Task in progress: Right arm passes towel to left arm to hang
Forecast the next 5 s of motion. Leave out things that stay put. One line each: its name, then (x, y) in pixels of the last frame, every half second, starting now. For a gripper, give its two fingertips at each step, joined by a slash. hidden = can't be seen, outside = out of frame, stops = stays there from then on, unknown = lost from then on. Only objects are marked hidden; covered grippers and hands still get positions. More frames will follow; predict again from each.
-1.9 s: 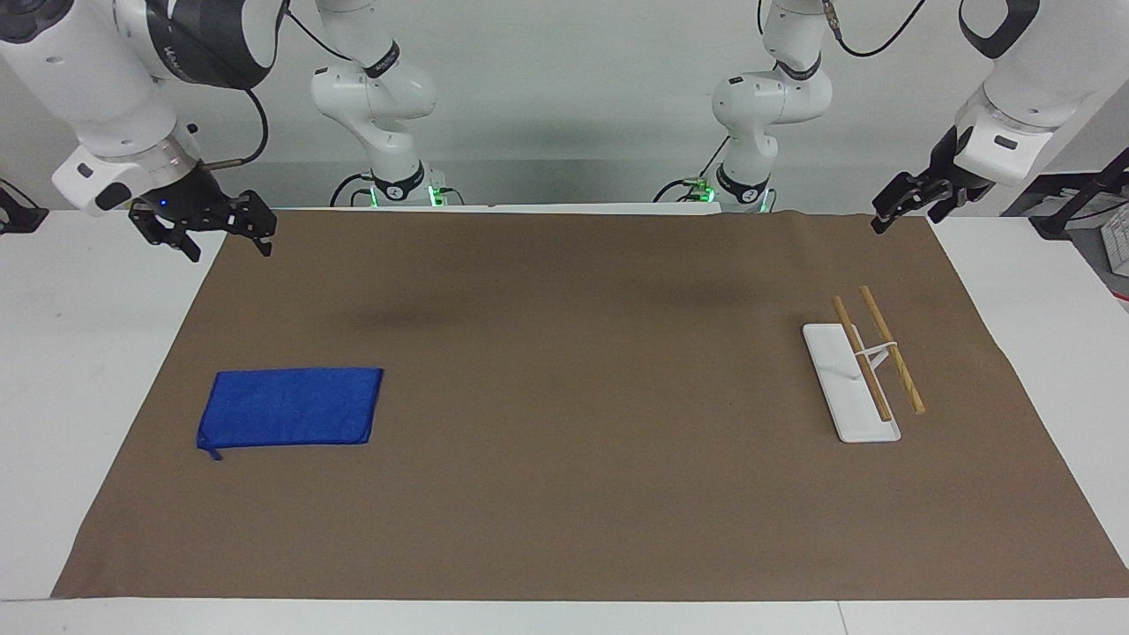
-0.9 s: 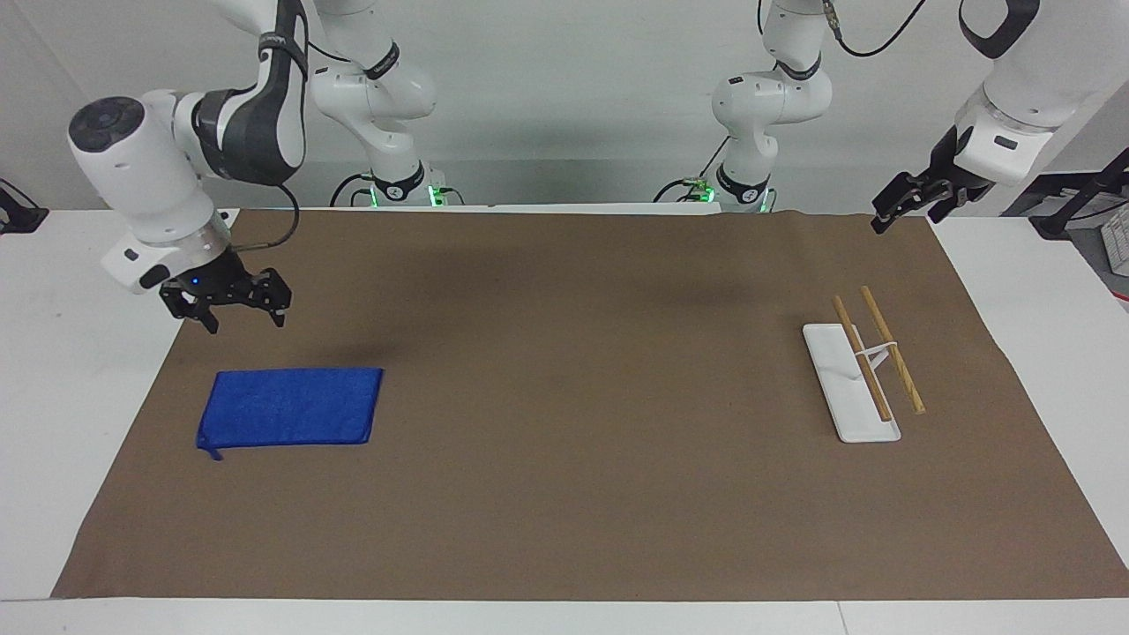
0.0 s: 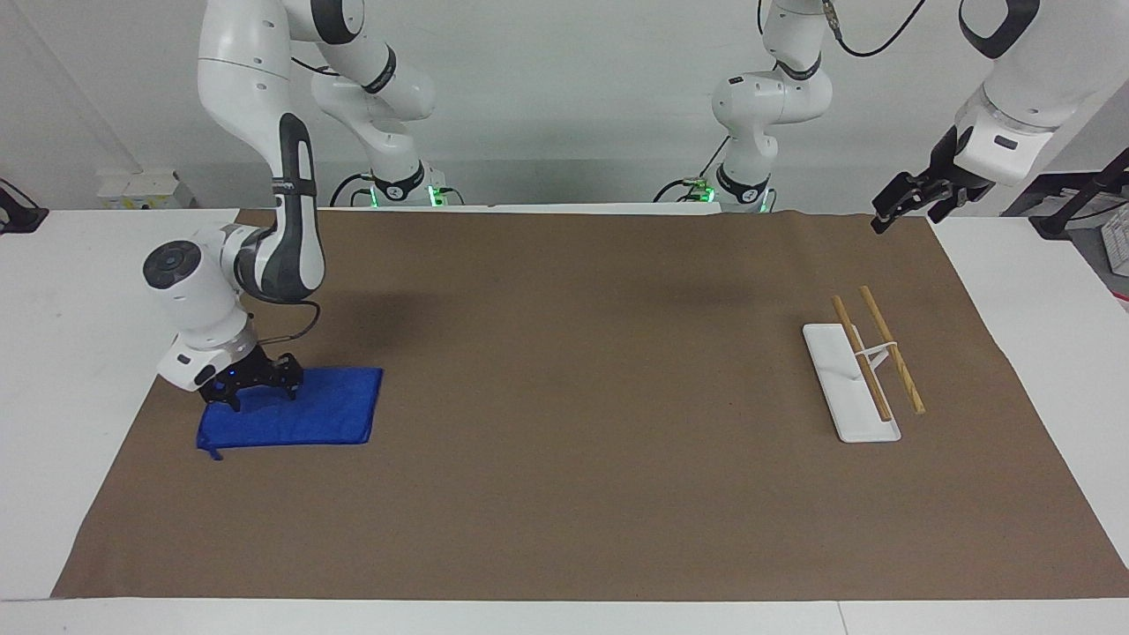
blue towel: (291, 407) (291, 407) (291, 404) (321, 400) (396, 369) (530, 330) (623, 300) (685, 278) (700, 271) stops
robot's left gripper: (881, 228)/(933, 217) (881, 228)/(933, 217) (881, 228)/(933, 217) (881, 228)/(933, 217) (881, 228)/(933, 217) (882, 240)/(926, 220) (842, 285)/(838, 245) (783, 282)/(767, 242) (765, 298)/(744, 259) (744, 300)/(727, 267) (734, 301)/(728, 289)
robot's right gripper: (241, 407)/(292, 396) (253, 408)/(298, 397) (272, 405)/(280, 404) (301, 390)/(307, 389) (379, 345)/(385, 345) (521, 302)/(526, 304) (616, 283)/(620, 286) (680, 259)/(684, 262) (694, 249)/(697, 252) stops

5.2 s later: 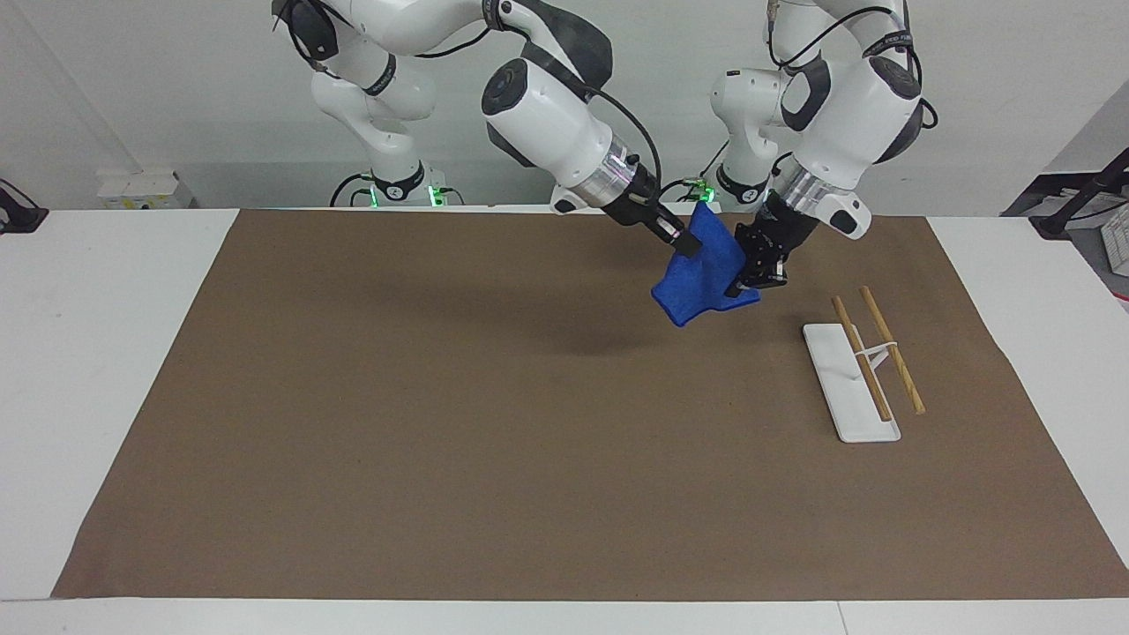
blue towel: (704, 270) (704, 271) (704, 301) (763, 324) (832, 344) (872, 353) (897, 354) (903, 353) (890, 352) (884, 352) (867, 361)
robot's left gripper: (731, 296)/(730, 295) (731, 296)/(730, 295) (733, 297)/(733, 296) (798, 316)/(797, 315) (858, 331)/(857, 330) (904, 340)/(903, 339) (965, 339)/(964, 338) (971, 338)/(971, 337) (941, 332)/(941, 331) (950, 328)/(948, 322) (978, 314)/(978, 286)
robot's right gripper: (694, 250)/(698, 253) (693, 249)/(698, 254) (669, 243)/(699, 260) (557, 301)/(608, 300) (363, 328)/(421, 322) (237, 262)/(303, 261) (207, 254)/(272, 252) stops

